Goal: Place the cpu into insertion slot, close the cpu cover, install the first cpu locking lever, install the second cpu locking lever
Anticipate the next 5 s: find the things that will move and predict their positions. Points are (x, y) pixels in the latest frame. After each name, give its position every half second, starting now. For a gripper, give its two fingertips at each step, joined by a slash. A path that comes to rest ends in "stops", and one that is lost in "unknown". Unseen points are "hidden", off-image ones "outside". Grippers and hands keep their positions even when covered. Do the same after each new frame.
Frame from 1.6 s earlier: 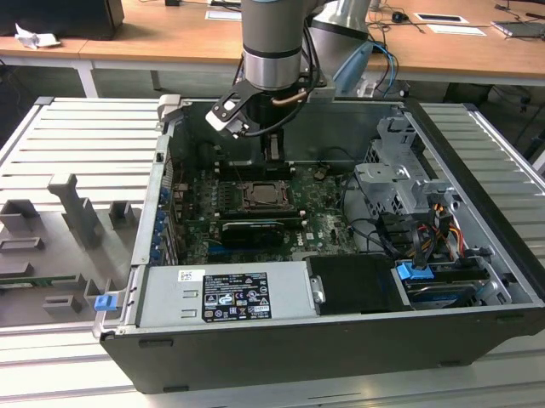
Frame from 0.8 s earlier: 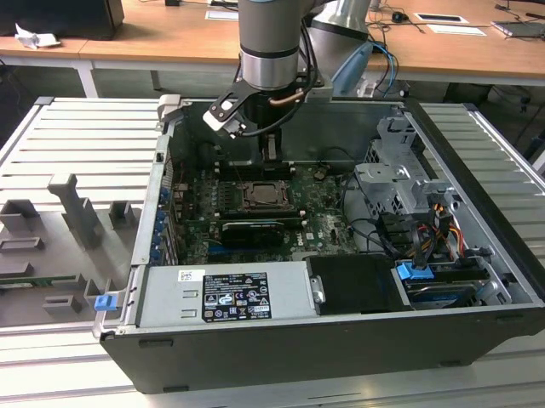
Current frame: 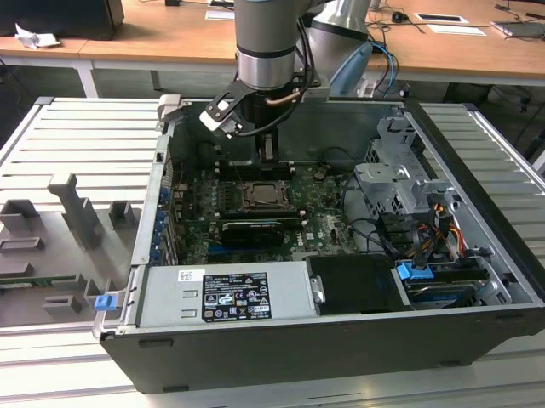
gripper: (266, 180)/(266, 180) (264, 180)/(264, 180) (262, 180)/(262, 180) (262, 181)/(262, 181) (263, 182)/(263, 182) (263, 182)/(263, 182) (263, 181)/(263, 181) (264, 176)/(264, 176) (263, 169)/(263, 169) stops

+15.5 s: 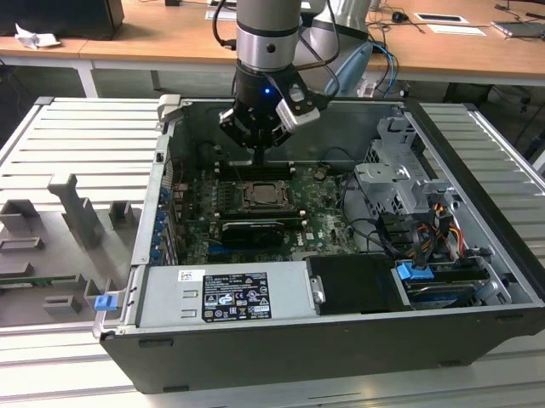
gripper: (258, 167)/(257, 167) (257, 167)/(257, 167) (253, 167)/(253, 167) (249, 167)/(248, 167) (241, 169)/(240, 169) (240, 169)/(240, 169) (240, 170)/(240, 170) (240, 170)/(240, 170) (240, 171)/(239, 171) (238, 171)/(238, 171) (235, 171)/(234, 171)

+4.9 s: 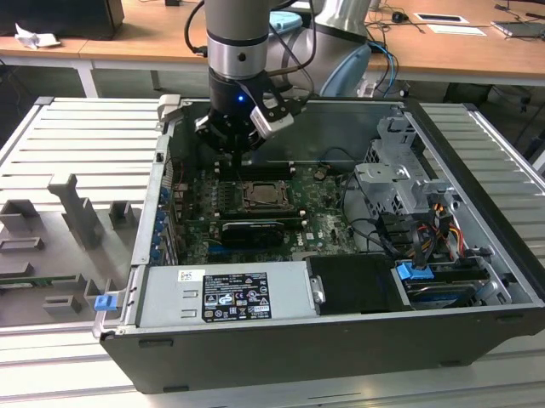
gripper: (236, 171)/(235, 171) (232, 171)/(232, 171) (231, 172)/(231, 172) (231, 172)/(230, 172) (231, 173)/(230, 173) (231, 173)/(230, 173) (229, 173)/(229, 173) (228, 172)/(227, 173) (226, 171)/(226, 171) (224, 170)/(224, 170) (224, 167)/(224, 167)

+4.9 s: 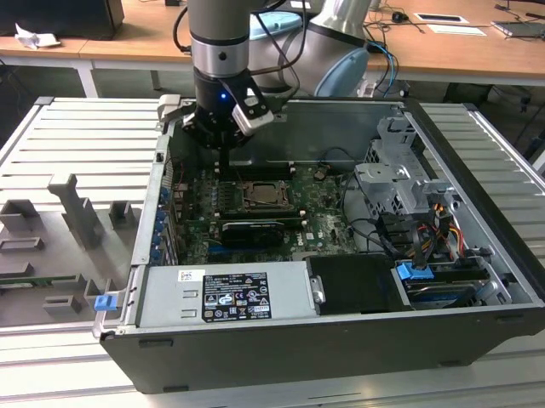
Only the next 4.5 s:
metal cpu locking lever: (238, 173) (238, 173) (241, 172) (244, 170) (261, 174) stops
gripper: (224, 167)/(224, 167) (225, 166)/(225, 166) (230, 166)/(230, 166) (241, 166)/(240, 166) (249, 167)/(249, 167) (252, 167)/(251, 167) (252, 168)/(251, 168) (252, 170)/(251, 170) stops

